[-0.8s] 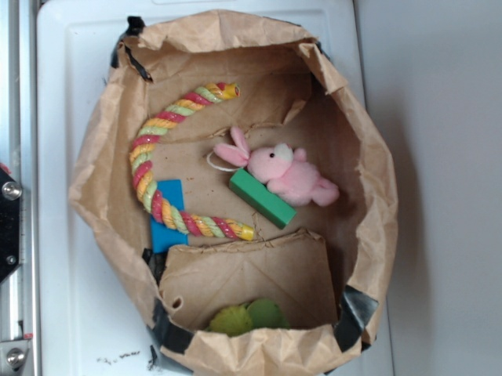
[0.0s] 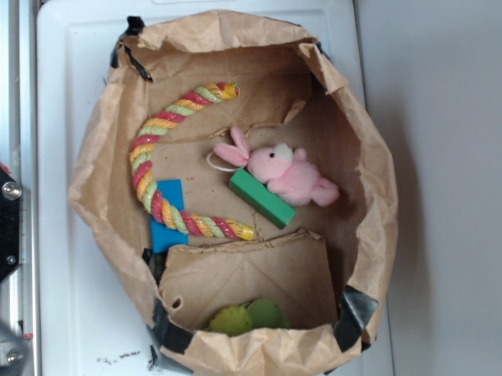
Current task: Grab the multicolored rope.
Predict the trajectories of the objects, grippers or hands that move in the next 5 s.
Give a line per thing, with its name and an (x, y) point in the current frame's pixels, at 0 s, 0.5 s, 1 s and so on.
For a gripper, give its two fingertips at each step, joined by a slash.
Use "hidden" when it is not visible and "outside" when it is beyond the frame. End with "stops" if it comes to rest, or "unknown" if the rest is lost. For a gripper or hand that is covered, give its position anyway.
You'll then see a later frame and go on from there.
robot gripper: outside outside (194, 220)/(235, 202) (233, 193)/(265, 165) (231, 184)/(262, 158) (230, 180)/(261, 155) (230, 180)/(261, 155) (233, 183)/(264, 157) (229, 168)/(257, 145) (218, 162)/(246, 141) (201, 164)/(227, 145)

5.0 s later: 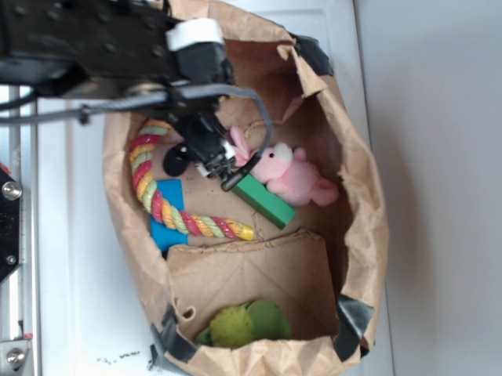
multicolored twisted rope: (177, 164) (177, 164) (177, 164) (177, 164) (177, 164) (179, 166) (183, 168) (187, 170) (189, 174) (178, 176) (171, 175)
pink plush bunny: (284, 171) (284, 171) (284, 171) (284, 171) (284, 171) (284, 171) (290, 164) (297, 158) (297, 158) (298, 164) (299, 168)
green rectangular block: (263, 198) (263, 198) (263, 198) (263, 198) (263, 198) (263, 198) (267, 195) (271, 192) stops
robot gripper: (201, 164)/(227, 145) (202, 164)/(228, 143) (204, 163)/(230, 142) (206, 162)/(232, 142) (208, 161)/(235, 141) (198, 163)/(226, 144) (207, 156)/(235, 138) (218, 148)/(246, 131) (219, 143)/(241, 127) (194, 137)/(215, 122) (172, 136)/(193, 121)

